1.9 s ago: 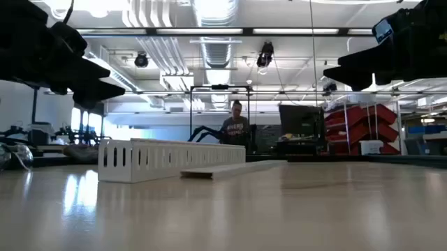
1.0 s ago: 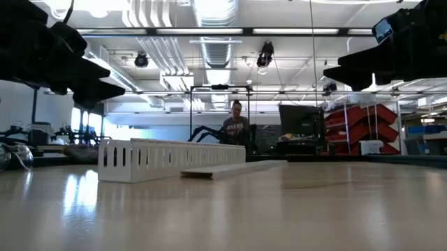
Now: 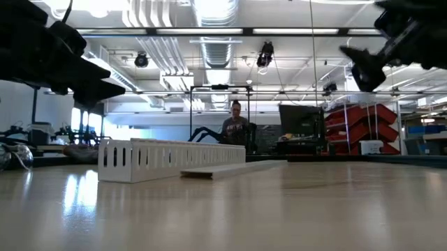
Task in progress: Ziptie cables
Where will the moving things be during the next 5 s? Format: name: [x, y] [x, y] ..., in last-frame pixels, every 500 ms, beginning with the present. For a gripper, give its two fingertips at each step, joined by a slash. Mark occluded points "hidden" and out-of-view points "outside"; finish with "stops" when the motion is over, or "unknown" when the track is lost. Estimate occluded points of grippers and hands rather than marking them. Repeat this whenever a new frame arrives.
left gripper: [126, 91]/[110, 73] [122, 47]/[98, 33] [121, 15]/[90, 0] [115, 80]/[103, 56] outside outside outside outside outside outside [201, 24]/[206, 10]
right gripper: [339, 47]/[374, 3] [343, 54]/[376, 9] [347, 63]/[378, 17] [337, 68]/[359, 29] [325, 43]/[346, 6] [307, 39]/[324, 6] [304, 34]/[318, 3] [302, 32]/[315, 3] [303, 36]/[315, 6] [302, 34]/[316, 6] [277, 36]/[292, 11]

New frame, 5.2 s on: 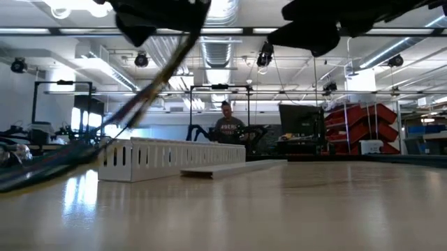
multicolored cable bundle: [108, 131] [162, 177] [187, 178] [203, 193] [211, 195] [220, 198] [226, 195] stops
black zip tie: hidden hidden hidden hidden hidden hidden hidden hidden [401, 162] [383, 156] [379, 155]
left gripper: [201, 24]/[206, 10] [250, 86]/[253, 73] [271, 75]/[272, 62] [294, 116]/[296, 102] [325, 142]/[329, 130] [355, 168]/[361, 158] [352, 176]/[359, 167] [355, 167]/[361, 158] [376, 153]/[382, 145] [378, 143]/[385, 126] [380, 137]/[387, 120]
right gripper: [267, 37]/[282, 13] [294, 75]/[313, 42] [362, 132]/[370, 127] [365, 139]/[375, 139] [368, 139]/[378, 138] [372, 139]/[381, 137] [375, 142]/[383, 142] [389, 152]/[396, 152] [411, 165]/[417, 163] [379, 160]/[385, 156] [369, 154]/[378, 150]

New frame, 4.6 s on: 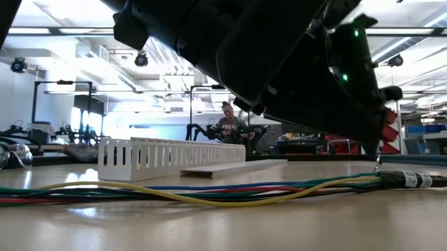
black zip tie: [379, 155] [379, 155] [379, 155] [379, 155] [380, 158] [381, 161] [383, 164] [389, 164] [395, 163] [395, 148] [382, 113]
left gripper: [378, 142]/[385, 122] [380, 136]/[387, 119] [382, 131]/[390, 117] [385, 126]/[393, 114] [385, 126]/[392, 115] [385, 127]/[392, 116] [385, 127]/[391, 116] [385, 127]/[391, 116] [384, 127]/[390, 116] [382, 127]/[389, 116] [378, 128]/[385, 117]
right gripper: [370, 158]/[376, 153] [369, 153]/[378, 150] [368, 149]/[380, 146] [367, 145]/[383, 142] [372, 151]/[385, 149] [378, 156]/[387, 156] [382, 161]/[387, 161] [377, 163]/[382, 163] [369, 160]/[374, 160] [351, 136]/[357, 134] [342, 75]/[349, 74]

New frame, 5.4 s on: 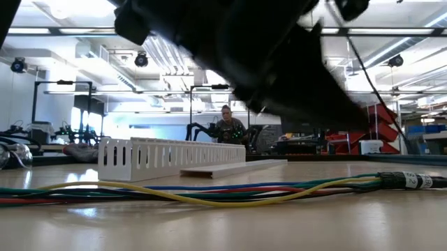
multicolored cable bundle: [227, 193] [227, 193] [226, 193] [221, 190] [232, 178] [266, 164] [279, 167] [290, 181] [286, 183] [272, 182] [261, 180]
black zip tie: [374, 89] [411, 73] [439, 62] [436, 74] [444, 77] hidden [436, 178] [422, 180] [431, 183] hidden hidden
left gripper: [363, 131]/[369, 121] [373, 163]/[382, 154] [383, 188]/[393, 180] [390, 178]/[397, 168] [392, 119]/[400, 111] [428, 42]/[432, 36] [444, 22]/[446, 14] [446, 71]/[446, 57] [446, 90]/[446, 68] [446, 45]/[445, 30] [419, 11]/[418, 1]

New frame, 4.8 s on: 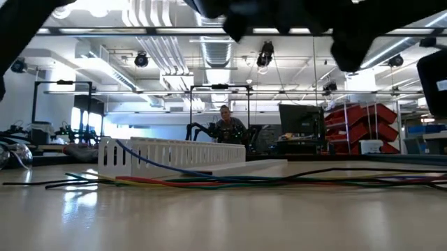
black zip tie: hidden hidden hidden [445, 132] [444, 129] [443, 123] [444, 108] [444, 114] [440, 130] [388, 150] [358, 153]
left gripper: [446, 3]/[444, 0] [376, 23]/[379, 1] [397, 28]/[390, 1] [431, 22]/[429, 0] [434, 16]/[439, 0] [439, 9]/[441, 0] [444, 2]/[444, 0] [446, 12]/[446, 0] [446, 67]/[446, 47] [427, 135]/[435, 120] [414, 134]/[423, 119]
right gripper: outside outside outside outside outside outside outside outside [426, 174]/[433, 174] [374, 175]/[381, 175] [340, 175]/[350, 176]

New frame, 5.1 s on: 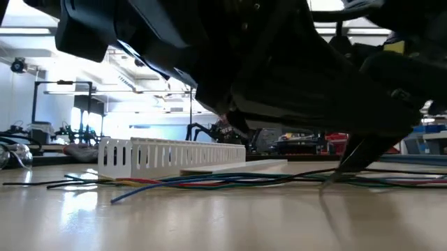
black zip tie: [353, 152] [355, 149] [357, 145] [357, 143] [356, 141] [363, 121] [348, 119] [321, 129] [316, 139] [302, 150] [305, 150]
left gripper: [412, 130]/[420, 115] [410, 111]/[417, 96] [407, 92]/[413, 77] [411, 86]/[417, 70] [416, 81]/[421, 63] [418, 32]/[422, 18] [391, 38]/[394, 23] [345, 48]/[349, 33] [336, 63]/[339, 49] [336, 73]/[339, 59] [337, 79]/[340, 67]
right gripper: [335, 174]/[345, 176] [341, 149]/[354, 151] [347, 124]/[363, 125] [330, 151]/[342, 166] [316, 163]/[330, 176] [309, 163]/[323, 177] [310, 159]/[321, 172] [308, 154]/[319, 165] [319, 155]/[332, 170] [309, 153]/[323, 172] [299, 139]/[309, 162]

